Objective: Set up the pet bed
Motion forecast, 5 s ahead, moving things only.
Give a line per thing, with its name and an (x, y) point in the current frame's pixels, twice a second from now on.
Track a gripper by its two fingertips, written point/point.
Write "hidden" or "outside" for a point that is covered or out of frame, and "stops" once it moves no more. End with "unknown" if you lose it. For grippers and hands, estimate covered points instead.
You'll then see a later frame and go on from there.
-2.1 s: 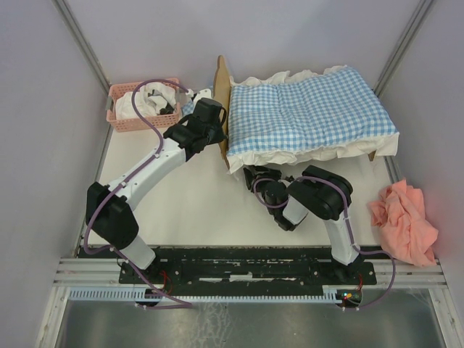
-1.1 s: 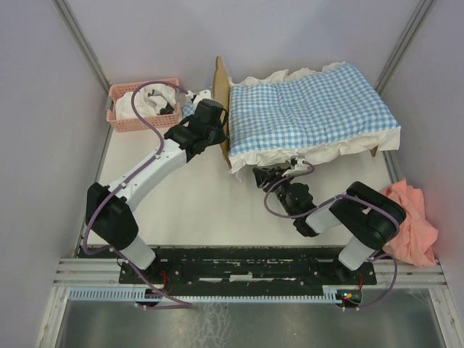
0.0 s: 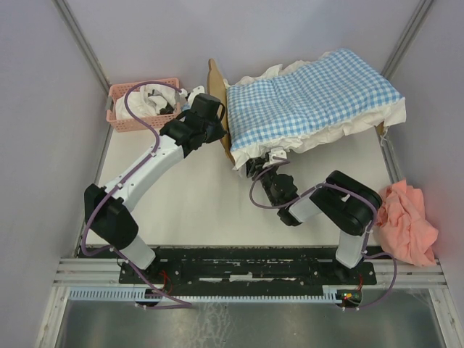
blue gingham ruffled mattress: (310, 106) (310, 105) (310, 103) (309, 107) (304, 121) (298, 131) stops
wooden pet bed frame: (295, 109) (295, 109) (294, 106) (294, 110) (292, 121) (289, 128) stops
robot's left gripper: (222, 131)/(222, 131) (222, 131)/(222, 130) (222, 131)/(222, 130) (222, 130)/(222, 130) (220, 134)/(221, 134) (217, 140)/(225, 138) (206, 155)/(214, 153) (220, 184)/(226, 182) (227, 182)/(233, 181) (235, 182)/(240, 180) (229, 183)/(234, 182)
robot's right gripper: (245, 156)/(256, 153) (250, 151)/(250, 151) (252, 166)/(252, 166) (248, 173)/(248, 173) (230, 180)/(230, 180) (233, 184)/(233, 184) (234, 184)/(234, 184) (229, 186)/(229, 186) (229, 186)/(229, 186) (230, 187)/(230, 187) (234, 190)/(234, 190)

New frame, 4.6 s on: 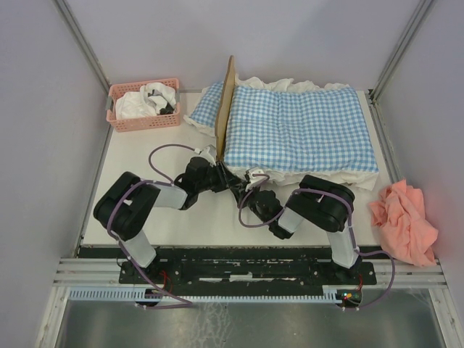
robot's left gripper: (235, 182)/(240, 181) (230, 184)/(235, 182) (239, 183)/(239, 183) (237, 184)/(237, 184) (236, 184)/(236, 184) (235, 186)/(235, 186) (234, 188)/(234, 188) (237, 179)/(237, 179) (237, 172)/(237, 172) stops
robot's right gripper: (231, 187)/(231, 187) (234, 190)/(234, 190) (234, 189)/(234, 189) (238, 187)/(246, 182) (237, 174)/(248, 158) (241, 162)/(246, 151) (239, 154)/(246, 142) (243, 171)/(256, 158) (244, 196)/(249, 182) (236, 204)/(229, 197) (230, 183)/(222, 179)

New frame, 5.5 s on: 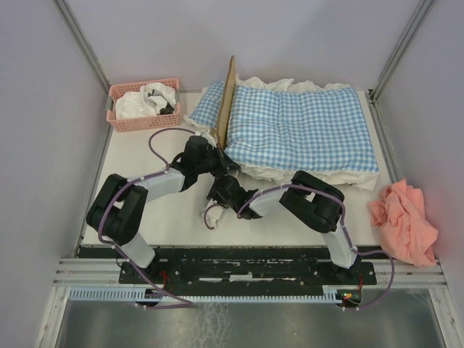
robot's left gripper: (240, 168)/(240, 168) (241, 168)/(241, 168) (242, 168)/(242, 168) (243, 167)/(243, 167) (242, 164)/(242, 164) (242, 168)/(242, 168) (237, 174)/(237, 174) (232, 178)/(232, 178) (228, 179)/(228, 179) (228, 182)/(228, 182) (226, 183)/(226, 183)
robot's right gripper: (222, 176)/(218, 173) (233, 176)/(233, 176) (229, 180)/(226, 178) (232, 175)/(227, 172) (225, 169)/(225, 169) (233, 176)/(233, 176) (232, 177)/(232, 177) (238, 178)/(238, 178) (239, 182)/(239, 182) (237, 179)/(237, 179) (236, 178)/(236, 178)

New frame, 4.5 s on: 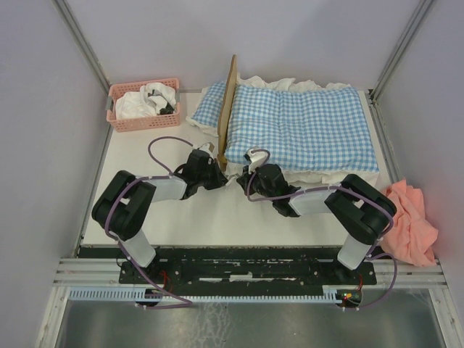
robot's left gripper: (228, 182)/(228, 182) (226, 183)/(226, 183) (215, 179)/(219, 178) (223, 182)/(229, 181) (224, 184)/(229, 185) (227, 184)/(227, 184) (224, 181)/(224, 181) (226, 179)/(226, 179) (226, 177)/(226, 177) (223, 172)/(223, 172) (223, 172)/(223, 172)
robot's right gripper: (237, 179)/(237, 179) (236, 178)/(236, 178) (236, 181)/(236, 181) (236, 179)/(236, 179) (235, 179)/(235, 179) (235, 180)/(235, 180) (235, 180)/(235, 180) (230, 180)/(232, 177) (227, 179)/(230, 174) (224, 178)/(228, 174) (223, 176)/(228, 171)

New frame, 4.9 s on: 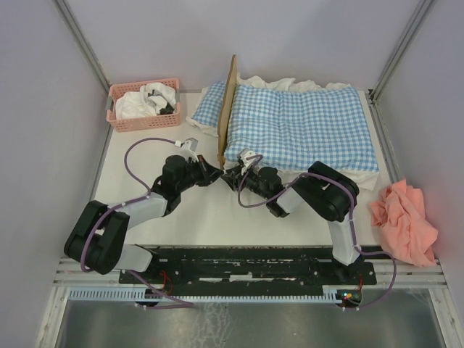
robot's left gripper: (223, 172)/(223, 172) (222, 172)/(222, 172) (222, 172)/(222, 172) (220, 170)/(220, 170) (217, 170)/(219, 170) (218, 171)/(223, 170) (223, 171)/(229, 171) (227, 161)/(227, 161) (228, 160)/(228, 160) (229, 160)/(229, 160) (220, 168)/(226, 167)
robot's right gripper: (222, 175)/(226, 171) (223, 175)/(227, 171) (222, 172)/(223, 170) (221, 172)/(221, 171) (223, 175)/(223, 175) (227, 179)/(227, 179) (228, 178)/(228, 178) (232, 178)/(232, 178) (235, 175)/(235, 175) stops

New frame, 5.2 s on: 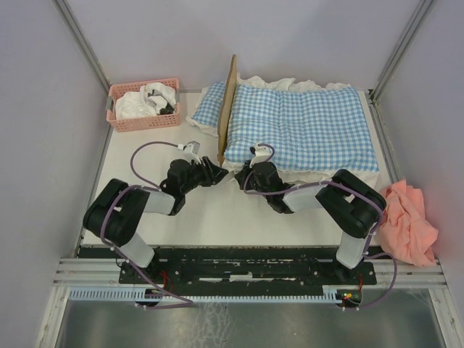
robot's left gripper: (221, 172)/(228, 171) (231, 167)/(231, 167) (230, 162)/(230, 162) (230, 164)/(230, 164) (227, 167)/(227, 167) (218, 173)/(220, 172) (222, 173)/(225, 173) (231, 175)/(233, 175) (227, 182)/(227, 182) stops
robot's right gripper: (237, 175)/(237, 175) (236, 175)/(236, 175) (236, 174)/(236, 174) (234, 172)/(234, 172) (236, 167)/(236, 167) (234, 163)/(234, 163) (235, 164)/(235, 164) (235, 164)/(235, 164) (236, 163)/(236, 163) (234, 161)/(234, 161) (232, 163)/(232, 163)

